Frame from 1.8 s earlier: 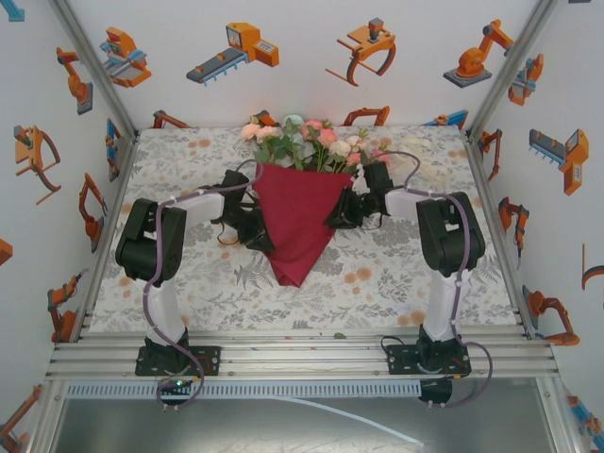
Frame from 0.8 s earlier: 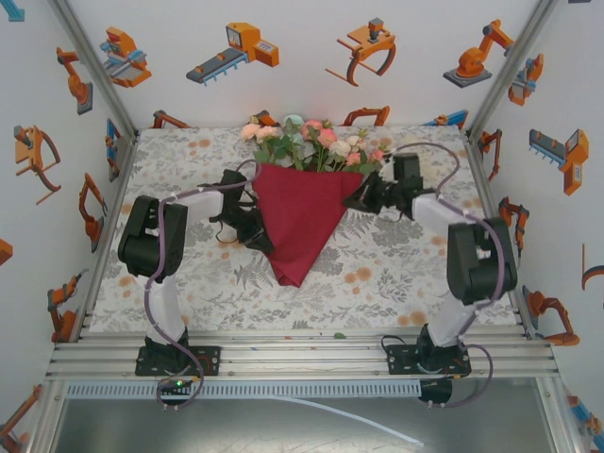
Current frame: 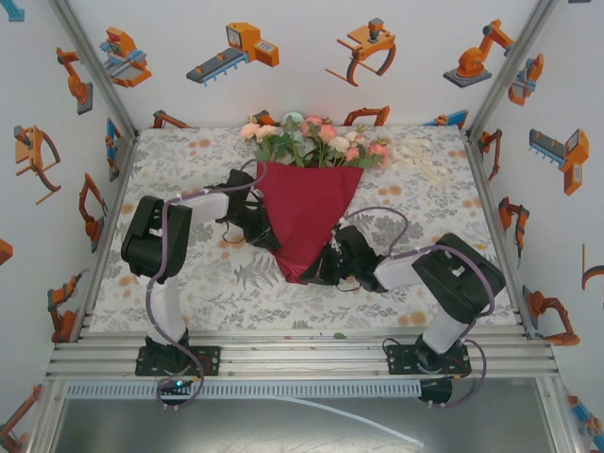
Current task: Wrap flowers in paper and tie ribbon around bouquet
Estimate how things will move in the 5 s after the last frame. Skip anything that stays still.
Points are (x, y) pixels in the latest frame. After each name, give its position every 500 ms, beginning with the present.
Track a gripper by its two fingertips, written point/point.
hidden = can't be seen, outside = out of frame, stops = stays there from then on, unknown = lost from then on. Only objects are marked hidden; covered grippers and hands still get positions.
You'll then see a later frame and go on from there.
robot's left gripper: (273, 238)/(278, 236) (274, 238)/(278, 236) (275, 237)/(279, 235) (275, 237)/(279, 235) (276, 237)/(280, 235) (276, 237)/(280, 235) (276, 238)/(280, 235) (276, 238)/(280, 235) (270, 226)/(279, 221) (264, 197)/(274, 191) (259, 166)/(271, 157)
robot's right gripper: (309, 265)/(309, 265) (313, 254)/(313, 254) (319, 235)/(319, 235) (320, 250)/(320, 250) (330, 231)/(330, 231) (342, 213)/(342, 213) (354, 194)/(354, 194) (361, 173)/(361, 173) (374, 162)/(374, 162) (380, 169)/(382, 171) (390, 149)/(402, 155)

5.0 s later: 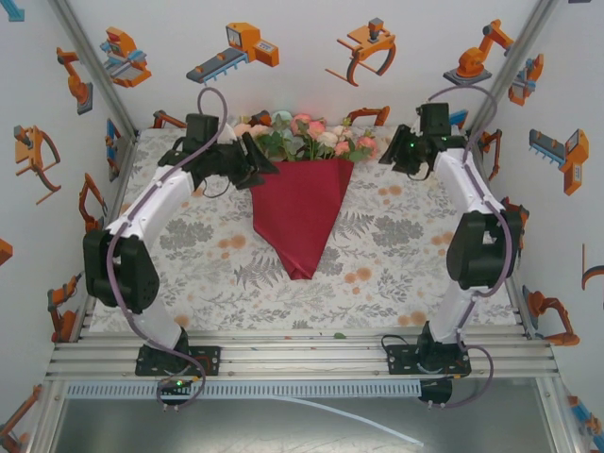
cream ribbon: (408, 152) (408, 152) (408, 152) (409, 153) (407, 160) (396, 178) (386, 197) (379, 197) (376, 185) (373, 173) (280, 245)
robot's left gripper: (259, 167)/(271, 158) (248, 151)/(271, 141) (236, 165)/(263, 155) (235, 173)/(262, 163) (231, 172)/(257, 160) (269, 161)/(290, 153) (321, 176)/(336, 189) (357, 188)/(371, 200) (368, 185)/(375, 189) (305, 153)/(305, 153) (165, 171)/(165, 171)
robot's right gripper: (390, 149)/(401, 156) (419, 139)/(434, 146) (429, 155)/(446, 167) (437, 170)/(440, 173) (436, 141)/(436, 141) (458, 96)/(458, 96) (423, 105)/(423, 105) (398, 108)/(398, 108) (395, 85)/(395, 85) (427, 116)/(427, 116) (311, 228)/(312, 228)

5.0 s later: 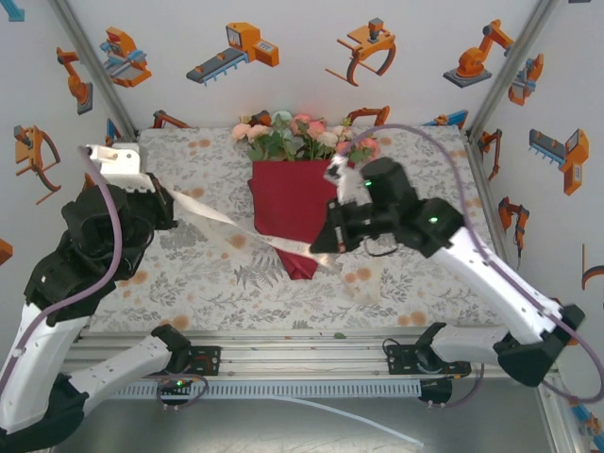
red wrapping paper: (299, 208) (299, 208) (299, 208) (299, 208) (299, 208) (299, 208) (299, 208) (299, 207) (298, 204) (298, 213) (299, 225)
cream ribbon: (280, 245) (260, 286) (269, 278) (278, 271) stops
robot's left gripper: (164, 172)/(164, 172) (127, 206)/(127, 206) (153, 189)/(153, 189) (158, 189)/(158, 189) (158, 187)/(173, 173) (233, 189)/(250, 175) (255, 204)/(267, 194) (266, 200)/(268, 198) (269, 192)/(269, 192) (268, 198)/(268, 198) (269, 216)/(272, 213)
robot's right gripper: (309, 230)/(310, 230) (313, 207)/(329, 206) (372, 230)/(394, 240) (390, 229)/(390, 229) (382, 219)/(396, 226) (342, 199)/(356, 209) (325, 206)/(337, 215) (328, 207)/(331, 210) (331, 206)/(331, 206) (333, 211)/(333, 211) (330, 228)/(338, 233)

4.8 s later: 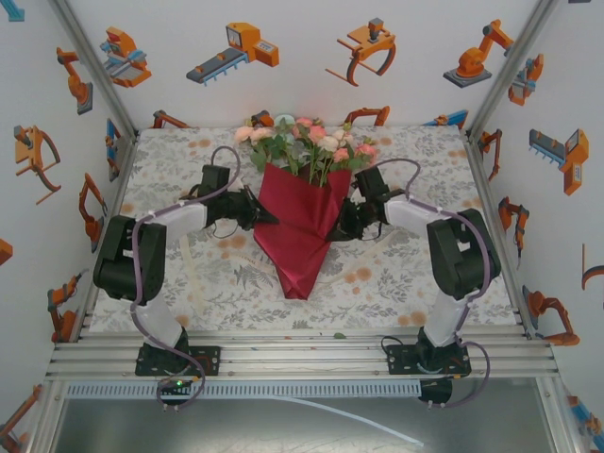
cream ribbon: (279, 271) (279, 271) (279, 271) (279, 271) (279, 270) (278, 268) (277, 265) (274, 260) (271, 254) stops
robot's left gripper: (271, 210)/(271, 210) (262, 222)/(273, 212) (251, 213)/(268, 199) (211, 195)/(227, 178) (176, 222)/(194, 202) (167, 220)/(183, 206) (184, 216)/(195, 205) (199, 176)/(199, 176) (186, 188)/(196, 177) (196, 198)/(209, 185) (198, 191)/(207, 179)
robot's right gripper: (332, 227)/(333, 229) (331, 228)/(347, 237) (344, 203)/(361, 215) (390, 197)/(407, 213) (398, 220)/(409, 231) (397, 204)/(397, 204) (391, 202)/(391, 202) (395, 170)/(395, 170) (394, 188)/(394, 188) (391, 195)/(391, 195) (392, 194)/(392, 194)

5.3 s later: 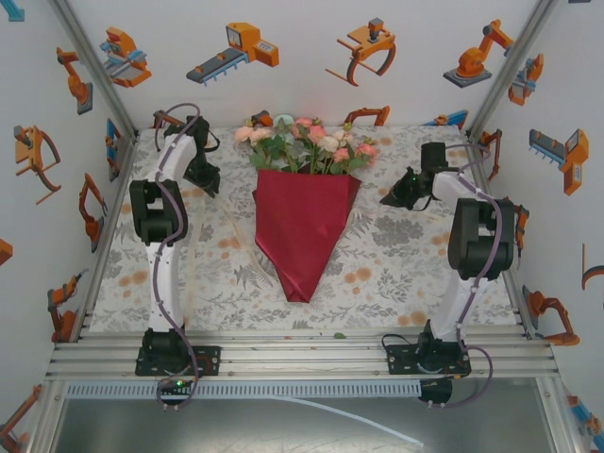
cream ribbon: (271, 254) (270, 240) (268, 227) (268, 216) (269, 211) (273, 213) (274, 214) (267, 217) (267, 217) (276, 218) (276, 218)
robot's left gripper: (202, 190)/(205, 186) (192, 165)/(192, 165) (181, 158)/(181, 158) (182, 143)/(182, 143) (186, 174)/(186, 174) (169, 210)/(169, 210) (194, 194)/(194, 194) (196, 213)/(196, 213) (225, 161)/(225, 161) (301, 175)/(318, 176) (182, 203)/(193, 189)
robot's right gripper: (392, 194)/(392, 194) (393, 181)/(393, 181) (394, 181)/(394, 181) (415, 161)/(415, 161) (408, 196)/(408, 196) (402, 179)/(402, 179) (263, 159)/(277, 159) (294, 163)/(309, 165) (320, 178)/(337, 182) (370, 182)/(388, 189) (362, 171)/(380, 177)

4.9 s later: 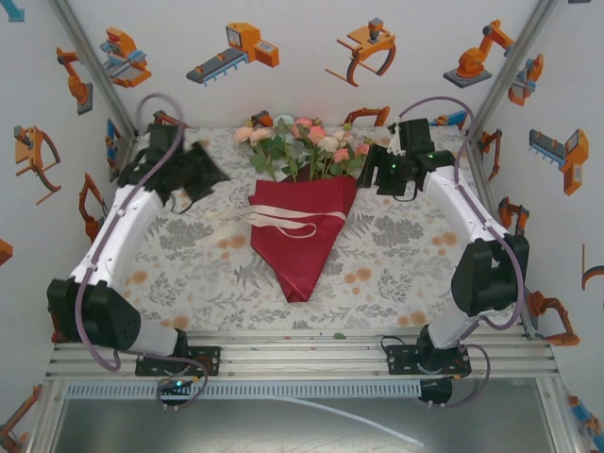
cream ribbon: (276, 218) (276, 218) (276, 218) (273, 217) (279, 213) (284, 210) (286, 210) stops
robot's left gripper: (204, 177)/(218, 166) (190, 235)/(197, 217) (228, 233)/(233, 217) (220, 222)/(221, 220) (234, 140)/(234, 140) (326, 163)/(328, 163) (315, 180)/(326, 187) (304, 178)/(317, 184) (300, 186)/(315, 188) (308, 195)/(320, 206) (313, 207)/(318, 213)
robot's right gripper: (363, 172)/(381, 178) (361, 172)/(379, 178) (362, 176)/(378, 184) (362, 176)/(379, 184) (365, 172)/(382, 179) (367, 181)/(384, 188) (369, 180)/(386, 186) (337, 180)/(354, 181) (323, 186)/(335, 188) (329, 193)/(329, 193) (329, 193)/(329, 193)

